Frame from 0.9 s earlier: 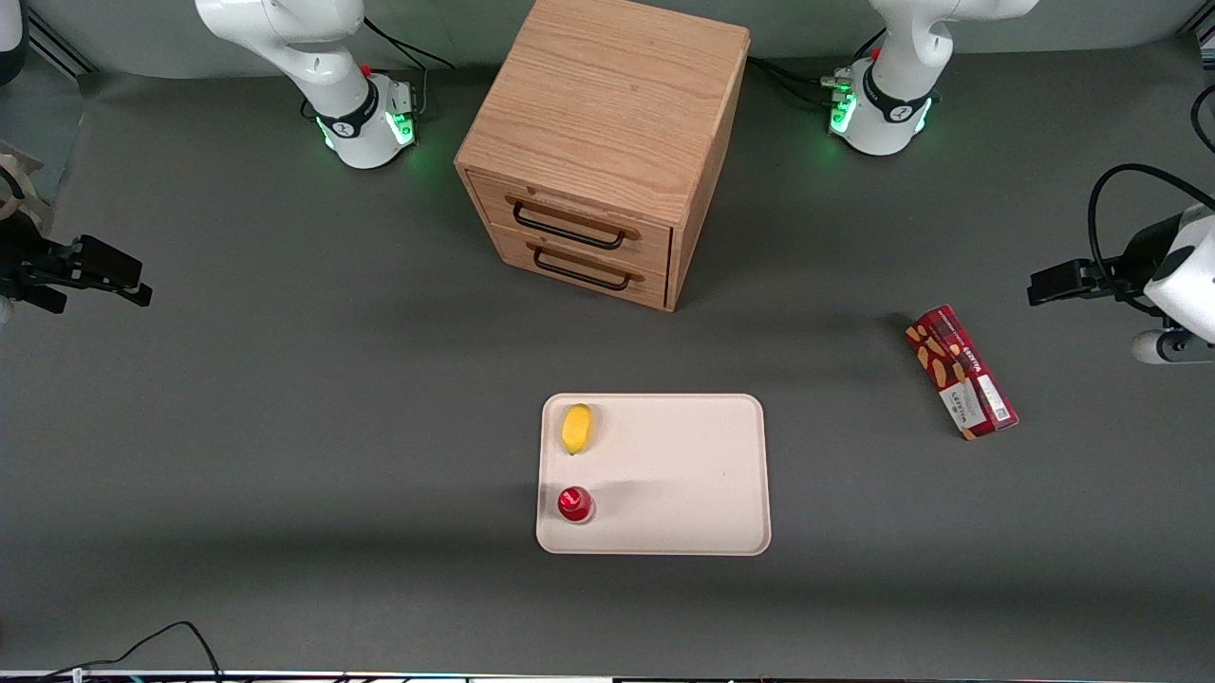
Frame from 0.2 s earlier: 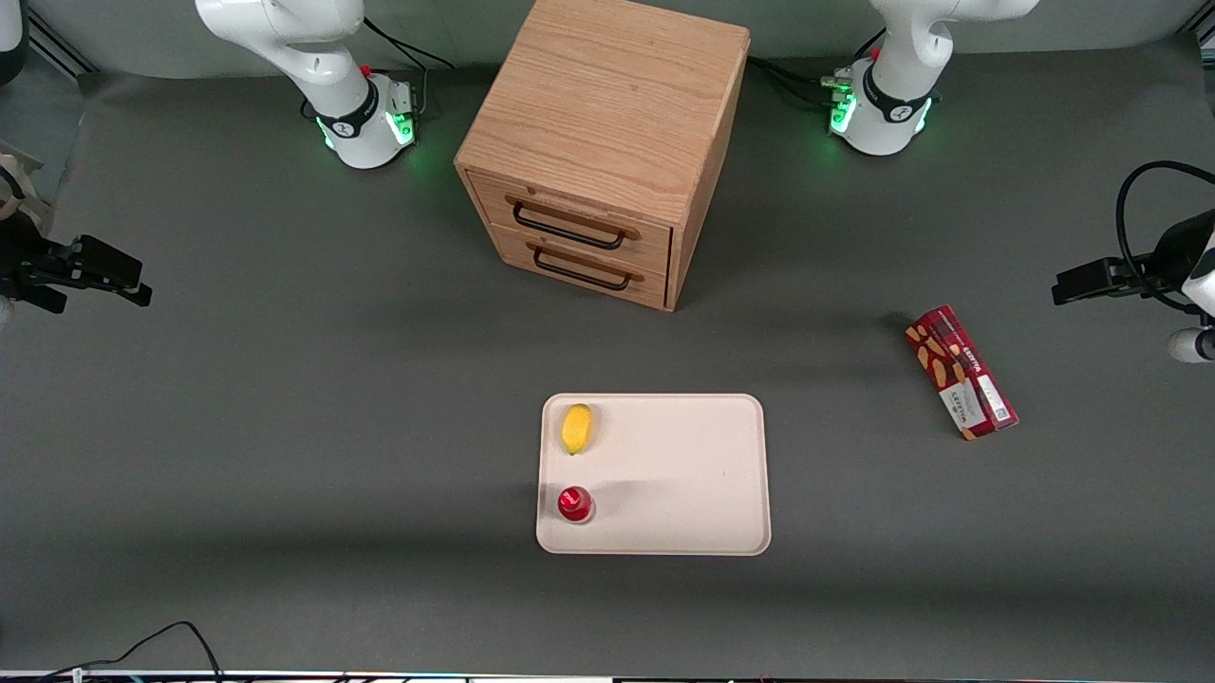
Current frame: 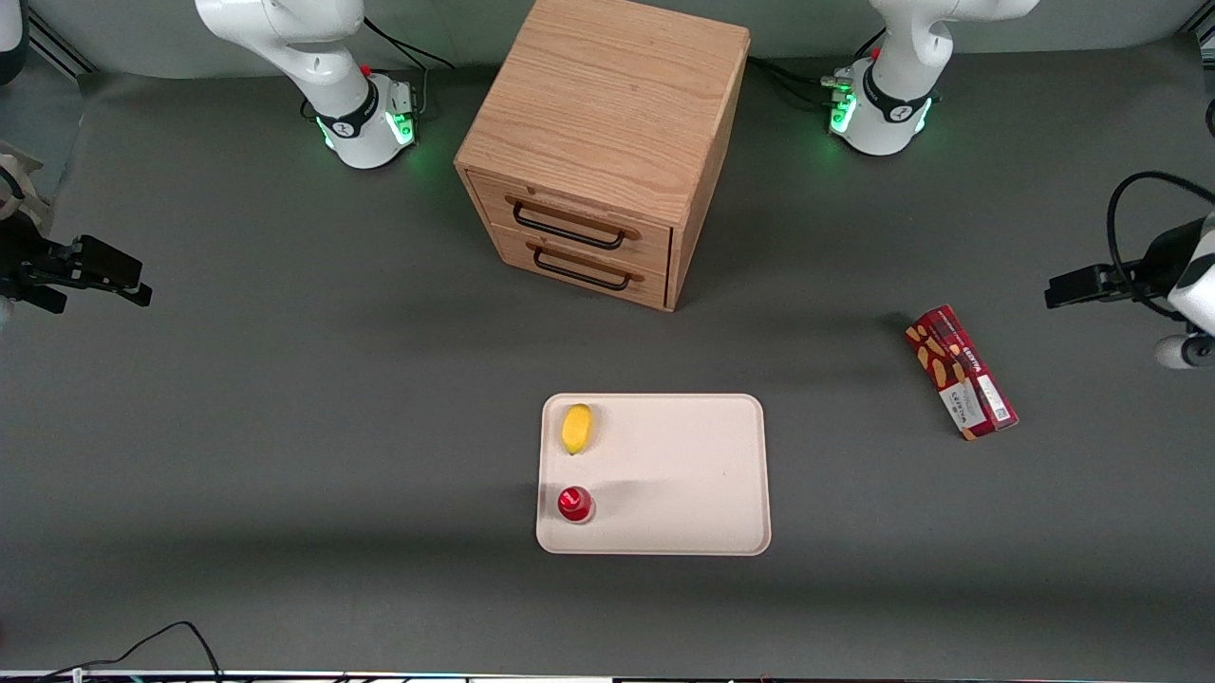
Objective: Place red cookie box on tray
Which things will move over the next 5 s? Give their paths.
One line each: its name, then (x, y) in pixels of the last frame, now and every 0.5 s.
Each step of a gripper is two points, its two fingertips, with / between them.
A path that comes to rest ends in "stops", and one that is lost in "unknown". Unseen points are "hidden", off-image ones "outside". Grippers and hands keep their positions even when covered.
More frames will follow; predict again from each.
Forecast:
red cookie box: (961, 374) (961, 374) (961, 374) (961, 374) (958, 373) (974, 348) (1033, 288) (982, 289) (779, 375) (735, 433) (731, 462)
gripper: (1048, 301)/(1127, 295) (1008, 369)/(1072, 360) (963, 389)/(1015, 378) (952, 400)/(1000, 388) (964, 397)/(979, 394) (970, 383)/(981, 380) (1071, 307)/(1086, 305) (1003, 305)/(1018, 302) (771, 399)/(783, 394) (747, 477)/(757, 471) (742, 487)/(752, 483)

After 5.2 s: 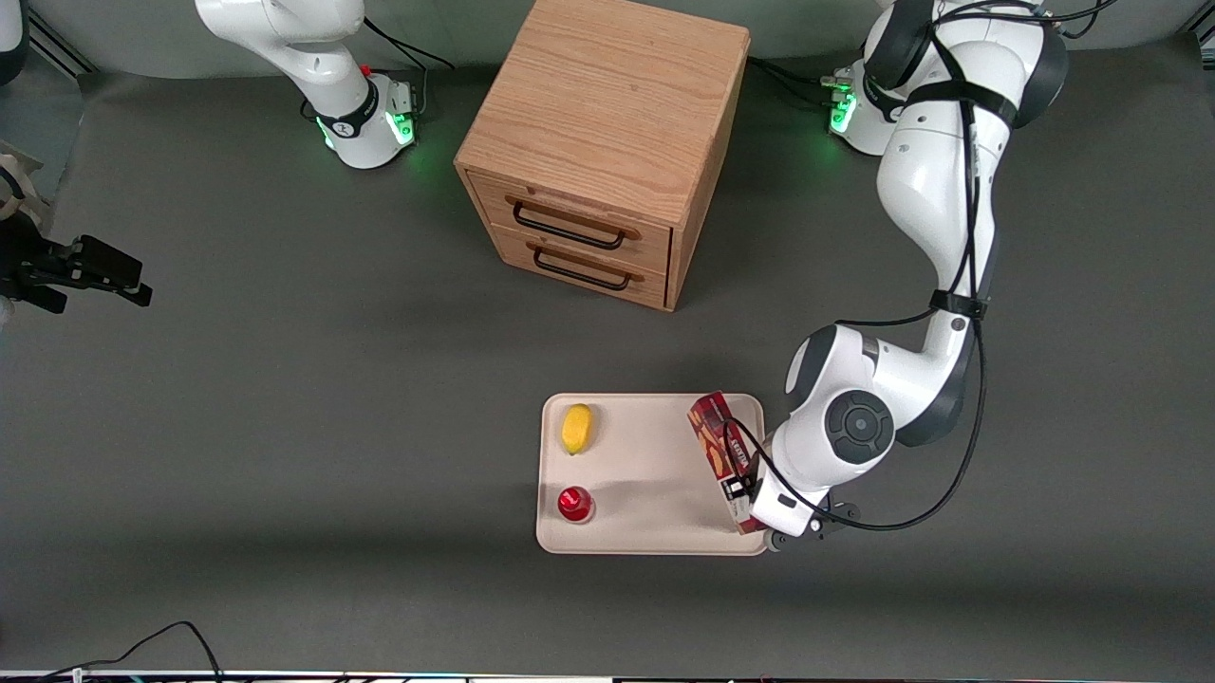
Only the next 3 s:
gripper: (741, 489)/(751, 485) (734, 495)/(751, 489) (724, 490)/(776, 473) (765, 427)/(829, 408) (943, 359)/(1022, 354) (1103, 302)/(1185, 297) (1101, 280)/(1184, 277)

